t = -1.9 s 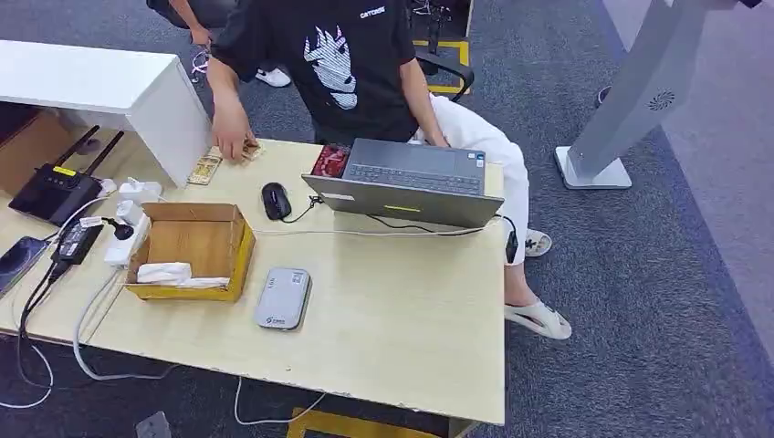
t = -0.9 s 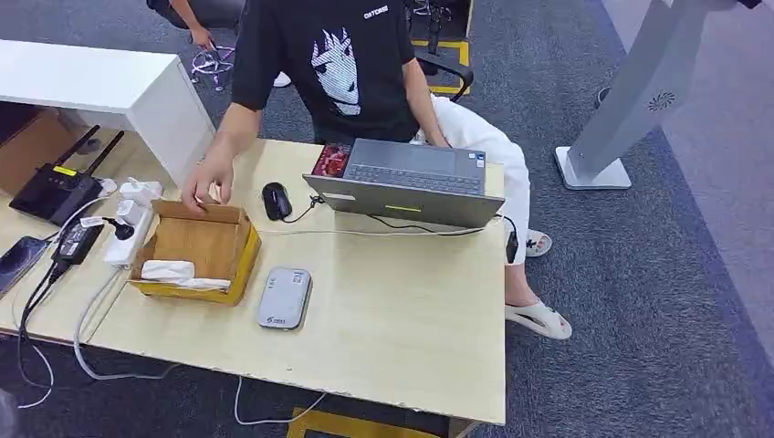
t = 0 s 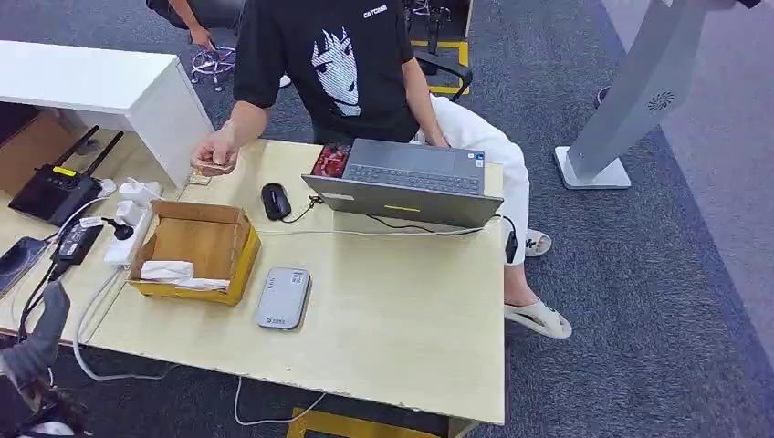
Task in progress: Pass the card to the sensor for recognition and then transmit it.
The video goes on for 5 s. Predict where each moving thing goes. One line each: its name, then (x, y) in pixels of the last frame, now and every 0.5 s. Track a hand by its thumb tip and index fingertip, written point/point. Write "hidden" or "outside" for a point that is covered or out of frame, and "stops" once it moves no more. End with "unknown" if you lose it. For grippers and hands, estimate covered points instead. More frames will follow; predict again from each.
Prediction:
gold card: (209, 166) (143, 165) (148, 211) (132, 217) (138, 223) (202, 234) (250, 248) (258, 265) (259, 275) stops
gold card: (184, 287) (184, 287) (184, 287) (184, 287) (184, 287) hidden (172, 296) stops
robot hand: (54, 284)/(2, 339) (106, 246)/(5, 241) (144, 223)/(53, 172) (134, 219)/(84, 196) (144, 222)/(117, 209) (208, 236)/(195, 221) (257, 253)/(252, 236) (268, 271)/(266, 254) (272, 281)/(271, 266) stops
human hand on the left: (220, 162)/(195, 165) (145, 161)/(127, 167) (141, 211)/(154, 220) (142, 204)/(155, 225) (247, 166)/(247, 190) (320, 147)/(305, 181) (264, 181)/(262, 219) (237, 220)/(247, 250) (294, 196)/(302, 201) (285, 191)/(279, 196) (293, 195)/(290, 202)

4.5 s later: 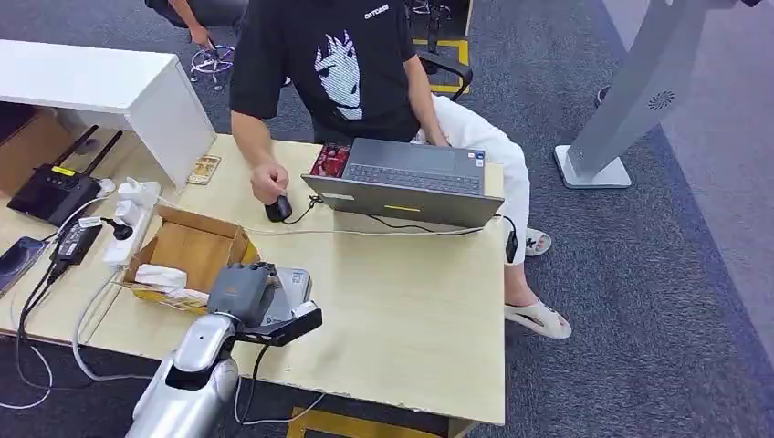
gold card: (259, 276) (259, 272) (255, 260) (252, 248) (193, 173) (189, 157) (234, 164) (290, 177) stops
robot hand: (272, 282)/(272, 267) (275, 279)/(275, 266) (269, 267)/(269, 253) (264, 254)/(262, 240) (203, 180)/(198, 162) (202, 177)/(186, 128) (218, 224)/(202, 160) (238, 283)/(225, 209) (229, 319)/(214, 246) (207, 374)/(207, 294) (197, 361)/(195, 285)
human hand on the left: (285, 191)/(279, 196) (293, 195)/(290, 202) (287, 192)/(285, 200) (282, 189)/(281, 198) (193, 160)/(200, 182) (193, 150)/(190, 169) (245, 158)/(238, 175) (308, 171)/(299, 185) (308, 173)/(302, 189) (227, 201)/(200, 208) (216, 204)/(195, 211)
human hand on the right: (438, 148)/(449, 155) (438, 148)/(449, 155) (456, 151)/(472, 159) (474, 155)/(495, 162) (479, 156)/(496, 163) (465, 155)/(478, 163) (461, 155)/(472, 164) stops
background person's hand: (212, 44)/(208, 51) (213, 45)/(209, 52) (213, 44)/(209, 51) (214, 44)/(209, 51) (210, 44)/(206, 50) (183, 13)/(178, 21) outside outside outside outside outside

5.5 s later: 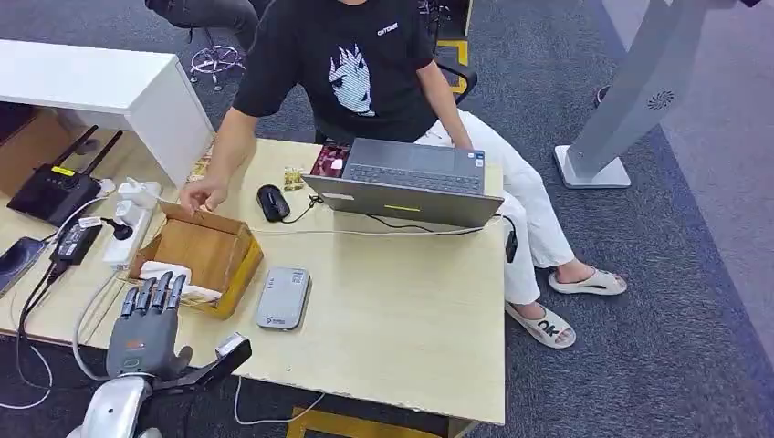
gold card: (180, 294) (181, 294) (180, 295) (178, 295) hidden hidden hidden hidden hidden hidden (210, 276)
robot hand: (187, 348)/(183, 276) (179, 345)/(173, 276) (163, 333)/(154, 266) (174, 321)/(171, 255) (204, 317)/(203, 252) (208, 323)/(210, 260) (210, 322)/(213, 256) (214, 311)/(217, 258) (218, 300)/(222, 260) (216, 292)/(218, 264) (214, 283)/(215, 264)

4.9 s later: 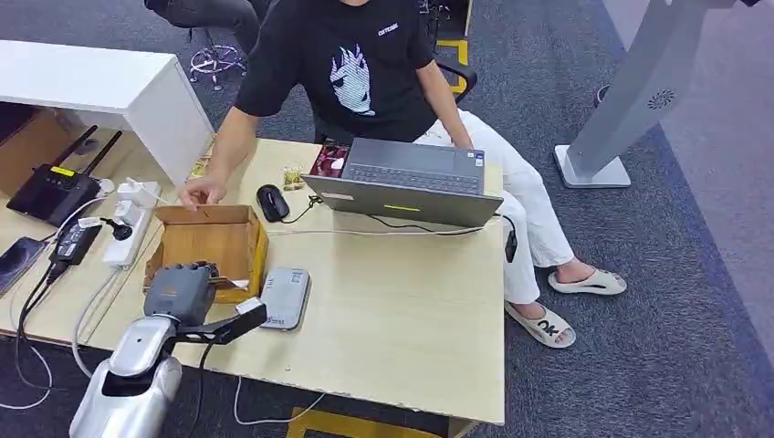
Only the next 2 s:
gold card: (210, 279) (203, 233) (182, 158) (174, 145) (212, 179)
robot hand: (214, 287)/(214, 267) (208, 241)/(208, 224) (183, 165)/(180, 147) (174, 152)/(163, 110) (185, 186)/(154, 104)
human hand on the left: (210, 202)/(195, 209) (214, 186)/(214, 198) (187, 145)/(189, 164) (164, 128)/(179, 148) (216, 172)/(200, 173)
human hand on the right: (460, 155)/(470, 165) (460, 155)/(470, 165) (459, 155)/(469, 165) (455, 155)/(466, 165) (461, 134)/(475, 142)

